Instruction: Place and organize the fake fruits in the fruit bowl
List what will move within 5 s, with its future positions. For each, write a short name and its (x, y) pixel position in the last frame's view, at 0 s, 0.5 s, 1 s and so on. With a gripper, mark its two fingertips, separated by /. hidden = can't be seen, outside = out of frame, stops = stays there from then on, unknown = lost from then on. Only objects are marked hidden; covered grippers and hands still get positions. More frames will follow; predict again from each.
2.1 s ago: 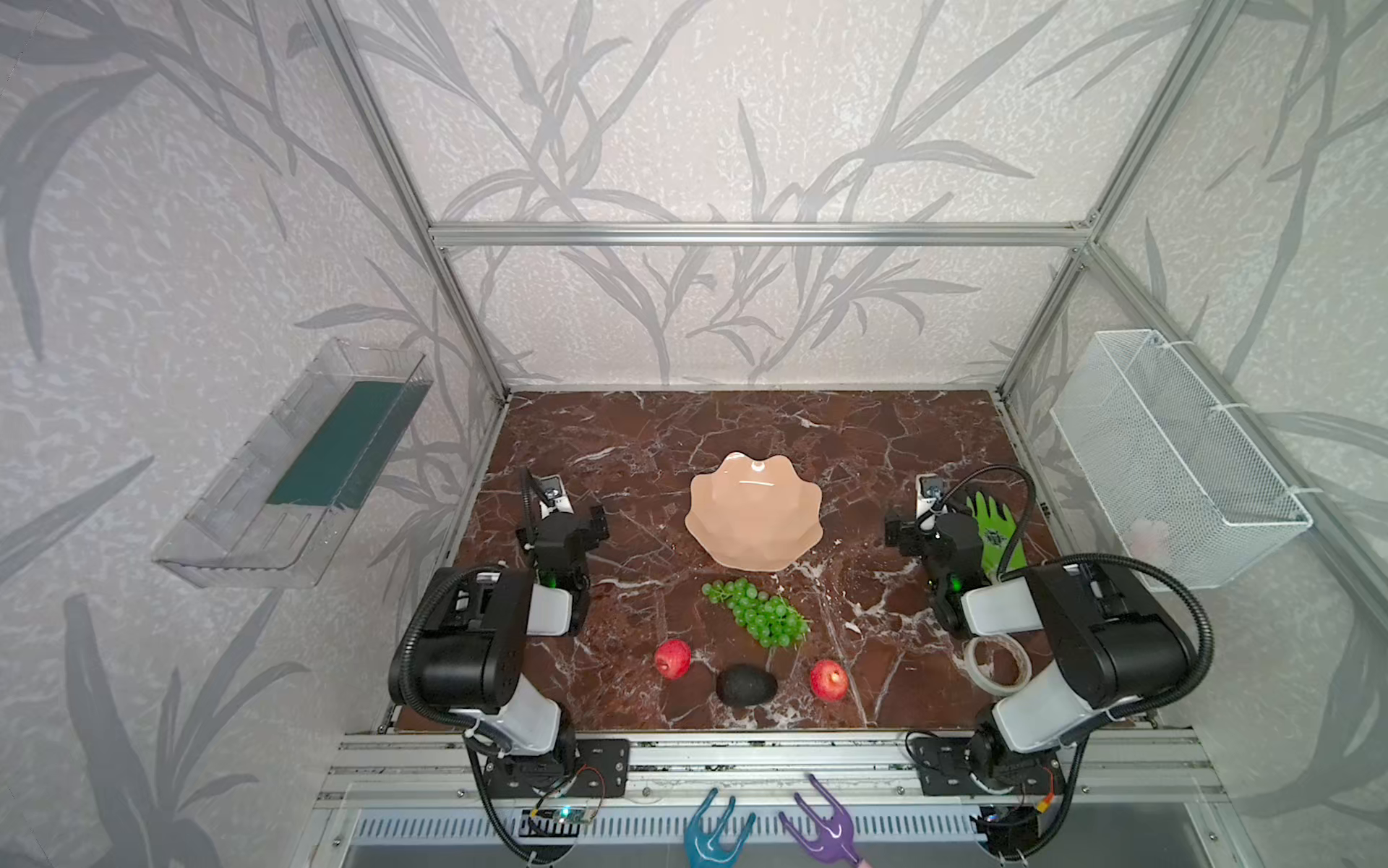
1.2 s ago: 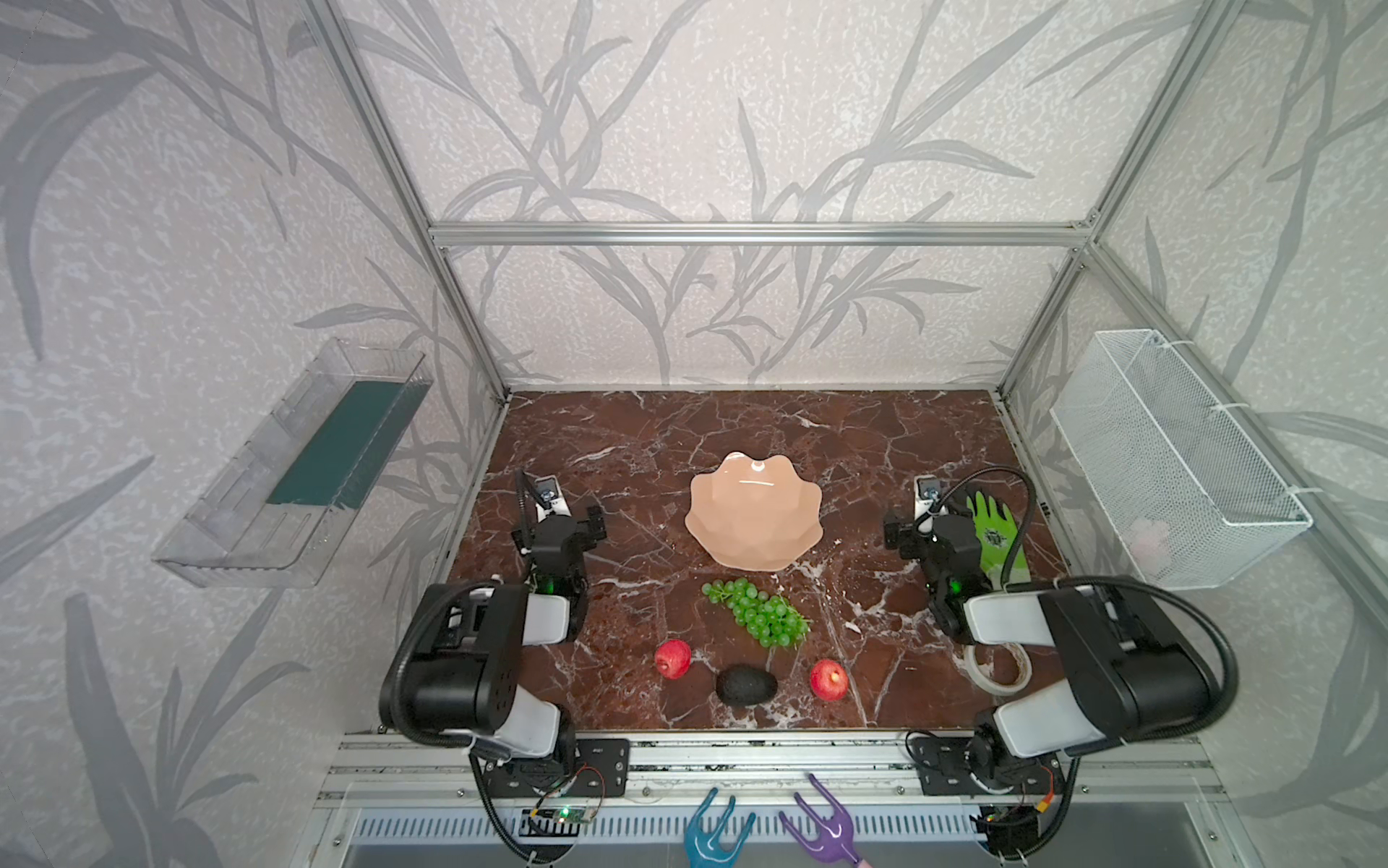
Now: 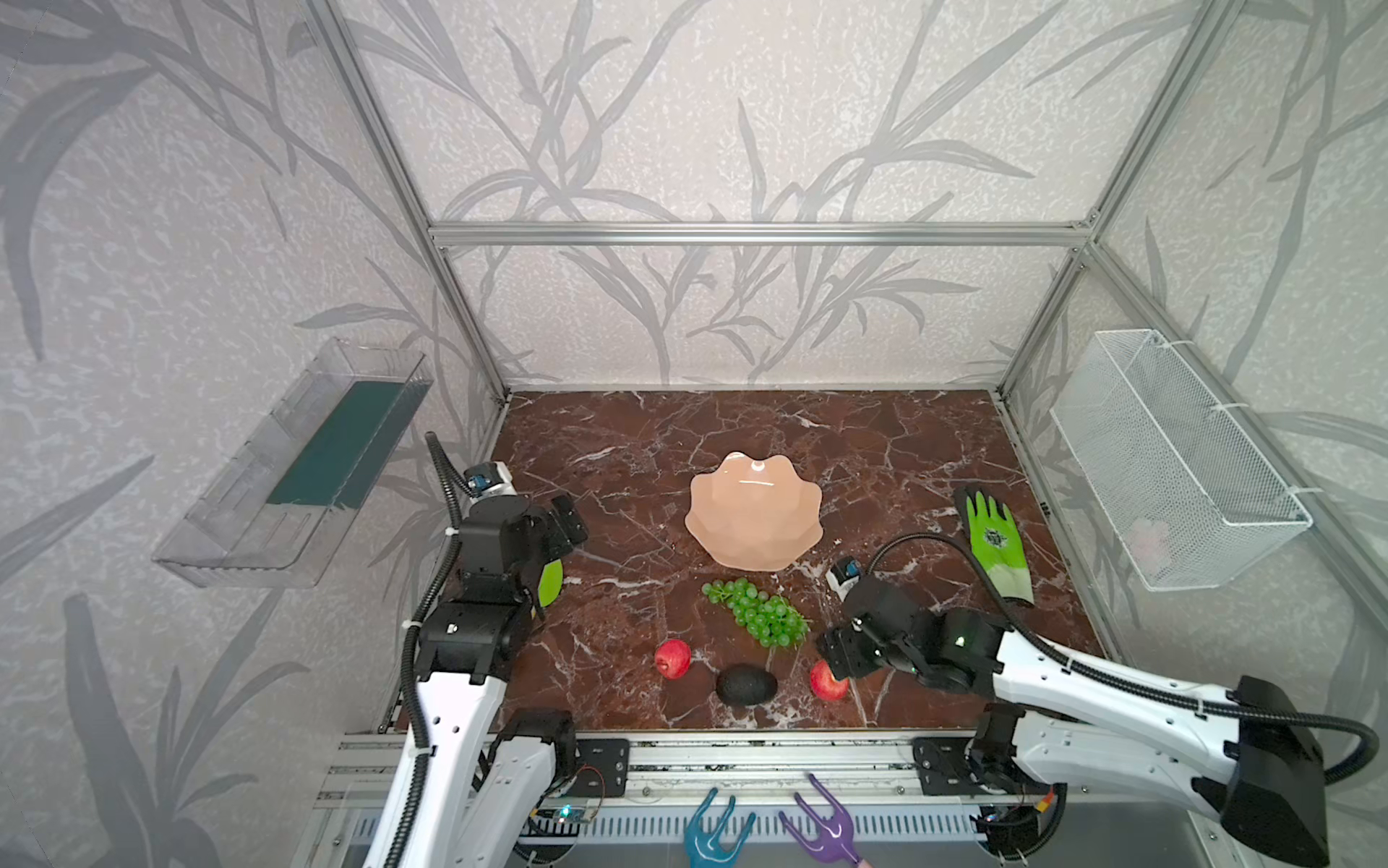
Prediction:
red-yellow apple: (828, 679) (834, 689) (846, 701) hidden hidden hidden hidden hidden hidden (746, 510) (748, 510)
robot's left gripper: (512, 522)/(568, 497) (507, 524)/(566, 500) (508, 527)/(566, 503) (508, 528)/(566, 504) (508, 530)/(566, 505) (508, 531)/(566, 506) (507, 533)/(564, 507) (506, 533)/(563, 507) (506, 534)/(562, 508) (539, 536)/(587, 514) (618, 591)/(655, 573)
robot's right gripper: (818, 642)/(857, 624) (812, 674)/(851, 657) (809, 687)/(849, 670) (818, 686)/(854, 672) (809, 654)/(836, 641) (773, 518)/(798, 507) (728, 499)/(748, 486) (730, 510)/(749, 496) (728, 508)/(759, 489) (771, 509)/(818, 490) (806, 548)/(854, 535)

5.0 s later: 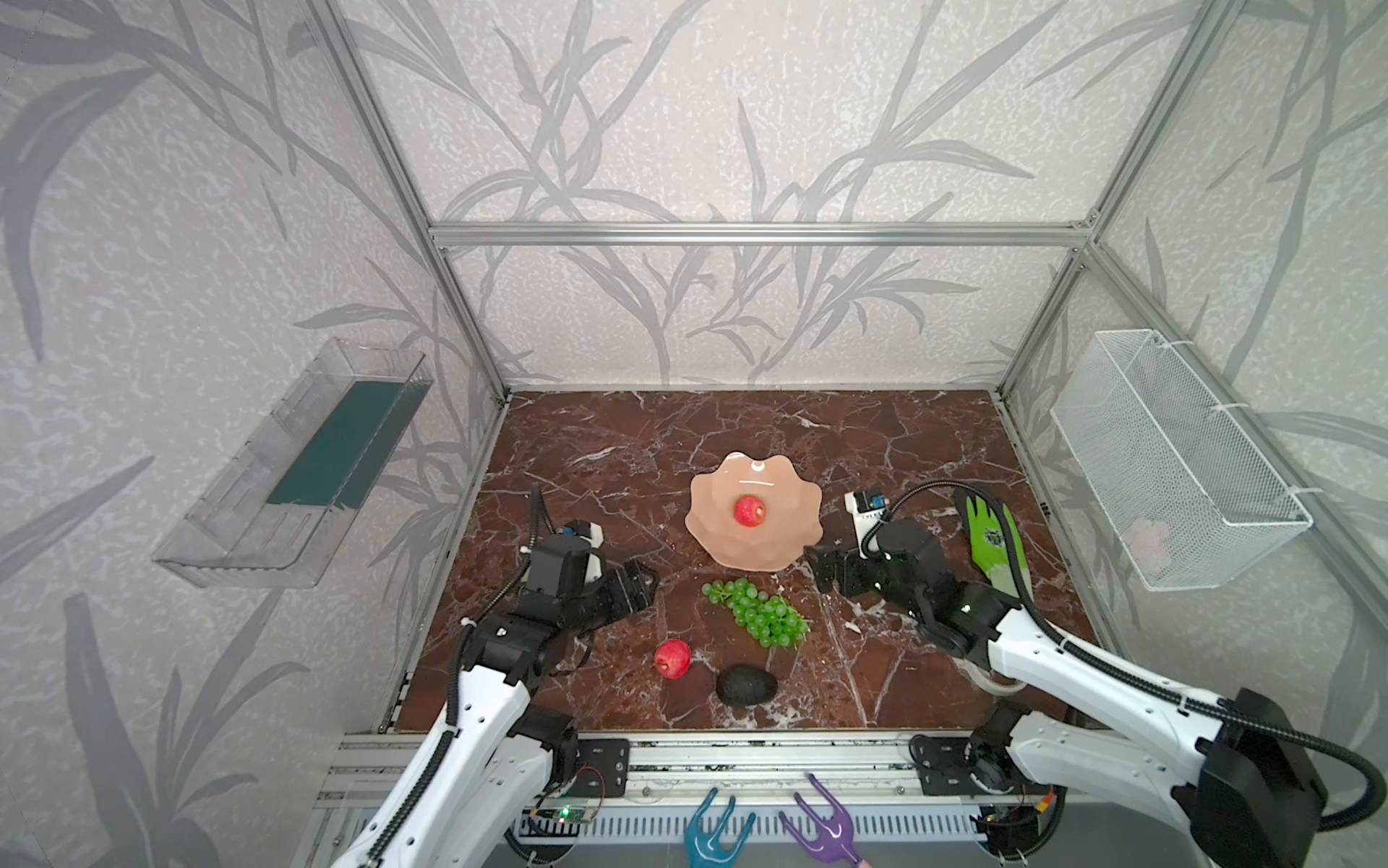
red apple: (674, 658) (674, 658) (674, 658) (674, 655) hidden hidden hidden (726, 521) stops
robot's left gripper: (621, 594)/(659, 576) (649, 642)/(688, 628) (656, 663)/(693, 653) (665, 657)/(690, 651) (693, 546)/(718, 545) (714, 500)/(737, 503) (716, 516)/(738, 520) (717, 518)/(744, 523) (711, 505)/(748, 510) (613, 474)/(670, 473) (539, 505)/(606, 496)
robot's right gripper: (806, 548)/(854, 535) (807, 548)/(854, 536) (809, 551)/(857, 540) (813, 554)/(861, 544) (818, 552)/(866, 542) (839, 563)/(888, 554) (841, 564)/(890, 555) (841, 566)/(891, 556) (837, 571)/(886, 557) (776, 637)/(808, 592) (741, 695)/(757, 637)

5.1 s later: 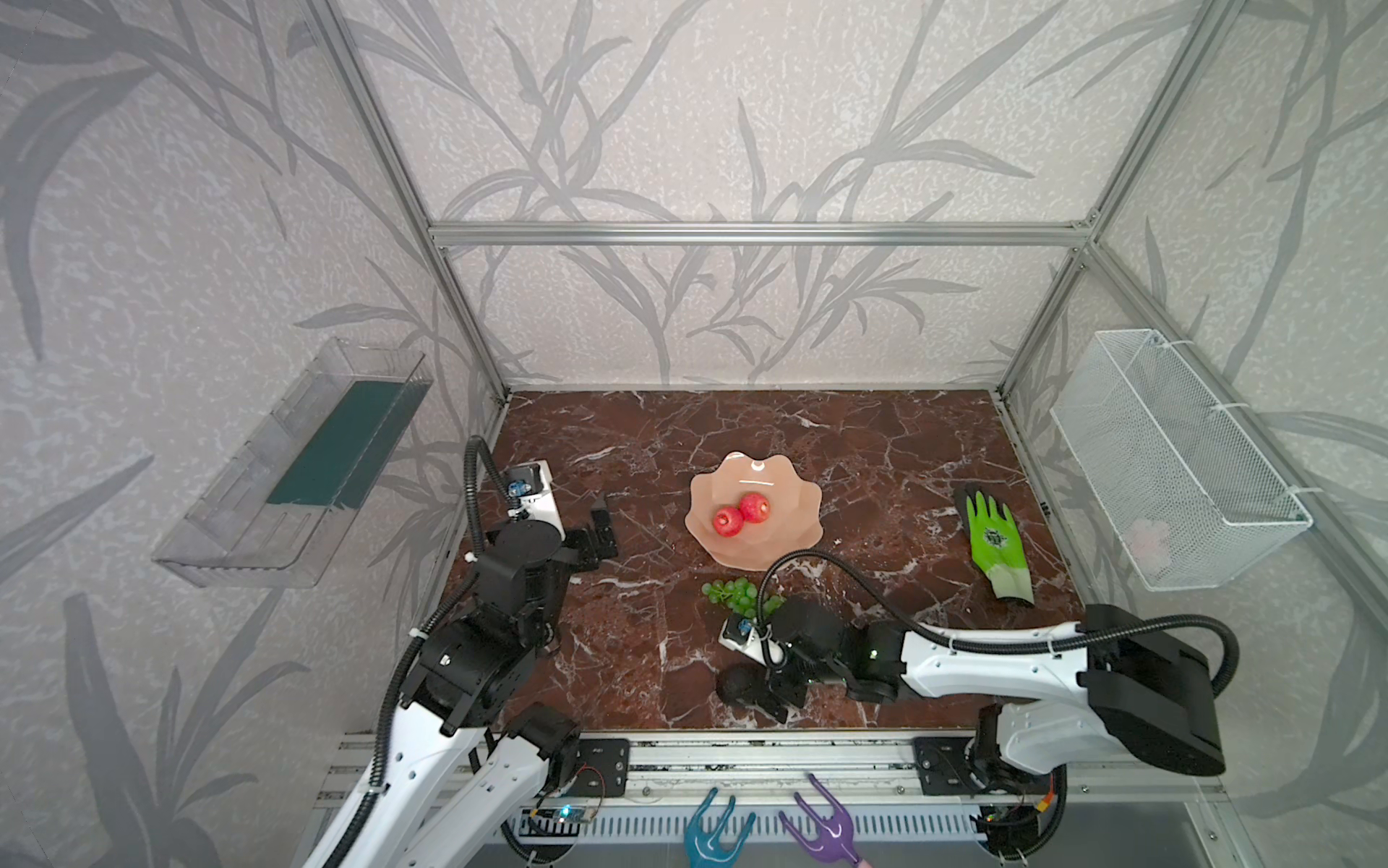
dark avocado: (746, 686) (746, 681) (752, 627) (758, 553) (754, 540) stops
green grape bunch: (759, 612) (759, 612) (759, 612) (759, 612) (759, 612) (759, 612) (759, 612) (759, 612) (759, 612) (756, 617) (798, 621)
robot's right gripper: (738, 699)/(754, 641) (730, 696)/(740, 657) (747, 633)/(762, 603) (747, 539)/(765, 515) (738, 544)/(752, 521) (733, 548)/(753, 517) (757, 539)/(788, 502) (779, 611)/(807, 575) (748, 632)/(776, 595) (744, 623)/(757, 605) (788, 629)/(794, 622)

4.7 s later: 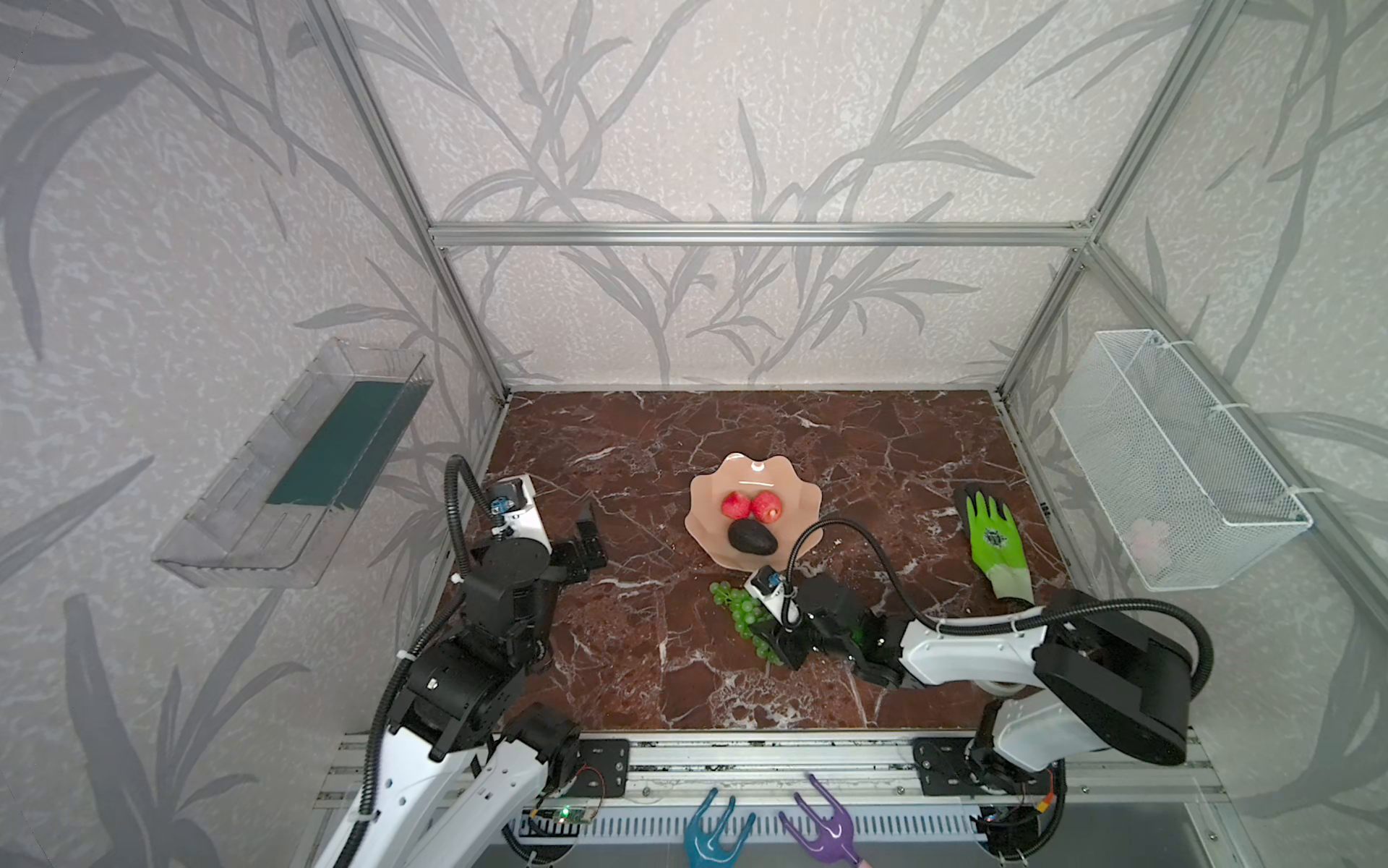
green grape bunch: (755, 621) (826, 620) (843, 546) (813, 482) (790, 488) (785, 500) stops
robot's left gripper: (522, 519)/(590, 506) (523, 518)/(591, 506) (522, 519)/(590, 506) (521, 521)/(589, 507) (520, 521)/(588, 506) (521, 521)/(588, 506) (538, 515)/(600, 497) (550, 515)/(608, 503) (525, 521)/(578, 505) (524, 501)/(577, 486) (529, 508)/(581, 495)
robot's right gripper: (751, 627)/(759, 614) (821, 612)/(830, 607) (863, 538)/(874, 536) (801, 461)/(810, 457) (776, 474)/(784, 470) (775, 494)/(789, 487) (765, 490)/(807, 471) (869, 493)/(922, 485) (900, 513)/(954, 510) (886, 512)/(936, 504) (886, 508)/(937, 500)

